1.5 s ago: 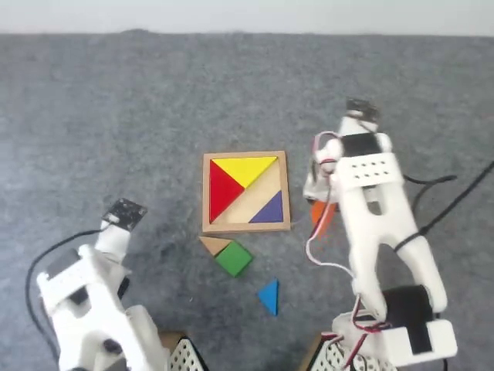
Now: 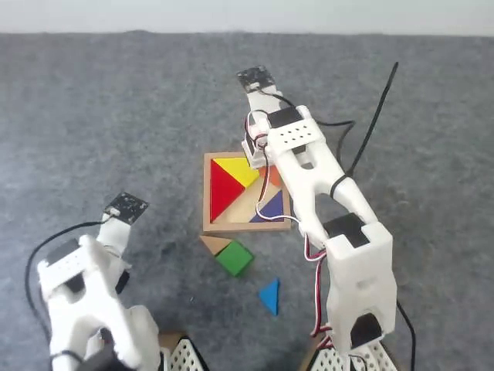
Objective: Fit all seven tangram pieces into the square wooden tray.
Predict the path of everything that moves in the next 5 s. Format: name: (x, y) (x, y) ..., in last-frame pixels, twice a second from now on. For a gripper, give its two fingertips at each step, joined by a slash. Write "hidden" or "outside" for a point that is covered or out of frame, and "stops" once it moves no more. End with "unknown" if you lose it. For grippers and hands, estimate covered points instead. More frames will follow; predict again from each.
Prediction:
orange parallelogram: (271, 170) (271, 165) (270, 161) (264, 162) (259, 163) (258, 165) (258, 165) (258, 165) (259, 165) (259, 168) (259, 170)
right gripper: (261, 169)/(280, 163) (261, 167)/(279, 159) (261, 165)/(278, 155) (261, 172)/(273, 156) (260, 179)/(268, 156) (261, 179)/(266, 156) (260, 177)/(264, 155) (260, 178)/(262, 156) (261, 177)/(264, 155) (261, 180)/(265, 157) (260, 184)/(266, 161)

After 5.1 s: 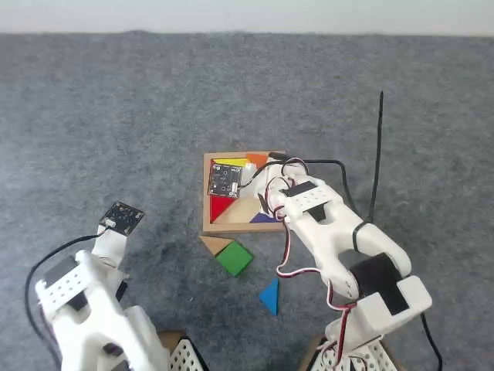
orange parallelogram: (259, 171) hidden hidden (268, 162) (267, 181) hidden (270, 183) stops
right gripper: (259, 185)/(266, 162) (261, 183)/(271, 163) (264, 182)/(276, 164) (260, 175)/(278, 172) (258, 185)/(277, 183) (250, 200)/(268, 190) (259, 193)/(278, 184) (305, 215)/(322, 209) (358, 245)/(373, 243) (366, 243)/(379, 240) (363, 239)/(376, 236)

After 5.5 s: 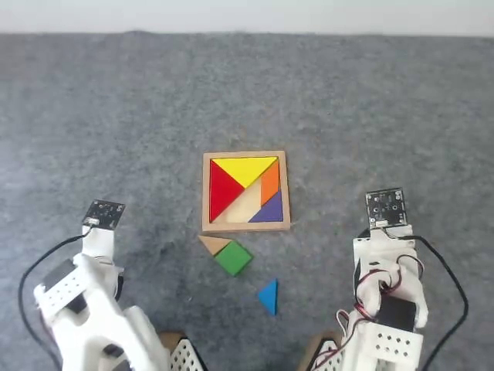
left gripper: (107, 274)/(120, 280) (107, 274)/(120, 280) (107, 274)/(120, 280) (107, 272)/(120, 278) (106, 271)/(119, 276) (105, 271)/(118, 275) (107, 269)/(120, 274) (109, 266)/(122, 272) (112, 263)/(125, 268) (126, 252)/(139, 254) (138, 250)/(152, 251)
right gripper: (361, 235)/(374, 232) (360, 234)/(372, 231) (359, 233)/(371, 230) (356, 232)/(368, 228) (350, 228)/(362, 225) (341, 226)/(354, 222) (338, 224)/(350, 219) (339, 223)/(351, 218) (339, 228)/(351, 223) (340, 240)/(352, 234) (320, 243)/(332, 235)

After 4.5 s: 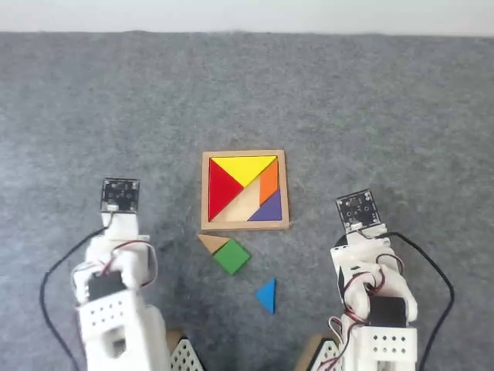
left gripper: (126, 252)/(139, 254) (138, 250)/(152, 251) (150, 249)/(164, 249) stops
right gripper: (340, 240)/(352, 234) (320, 243)/(332, 235) (300, 247)/(311, 236) (288, 250)/(300, 239) (294, 249)/(307, 236) (271, 246)/(281, 231) (263, 246)/(272, 230) (261, 248)/(270, 232) (259, 249)/(268, 233) (242, 263)/(252, 247) (232, 267)/(244, 250)

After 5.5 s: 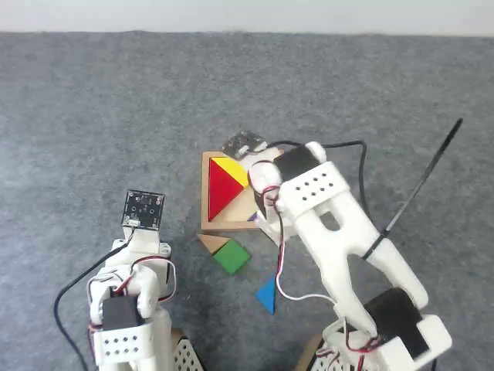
green square: (233, 257) (233, 257) (233, 257) (233, 257) (233, 257) (233, 257) (233, 257) (233, 257) (233, 257) (237, 255) (243, 254)
left gripper: (150, 249)/(164, 249) (150, 249)/(164, 249) (150, 249)/(164, 249) (150, 249)/(164, 249) (145, 244)/(159, 245) (139, 231)/(153, 235) (165, 226)/(180, 235) (200, 241)/(209, 258) (196, 234)/(199, 254) (202, 239)/(212, 257) (202, 238)/(216, 255)
right gripper: (270, 234)/(283, 221) (296, 239)/(311, 229) (323, 244)/(339, 237) (328, 244)/(344, 239) (308, 248)/(324, 241) (284, 254)/(299, 242) (296, 246)/(309, 236) (300, 235)/(310, 228) (296, 237)/(306, 230) stops

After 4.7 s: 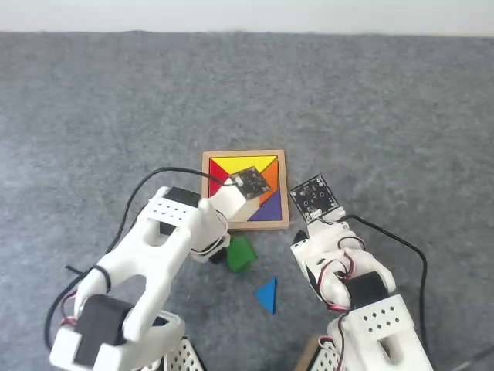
large red triangle: (222, 190) (221, 181) stops
purple triangle: (270, 210) (264, 209) stops
green square: (240, 254) (245, 254) (250, 252) stops
left gripper: (205, 242)/(218, 258) (200, 236)/(215, 253) (207, 235)/(221, 255) (211, 234)/(225, 254) (203, 234)/(217, 251) (192, 233)/(201, 249) (203, 240)/(201, 260) (212, 245)/(203, 268) (216, 236)/(208, 260) (218, 232)/(211, 257) (218, 230)/(211, 256)

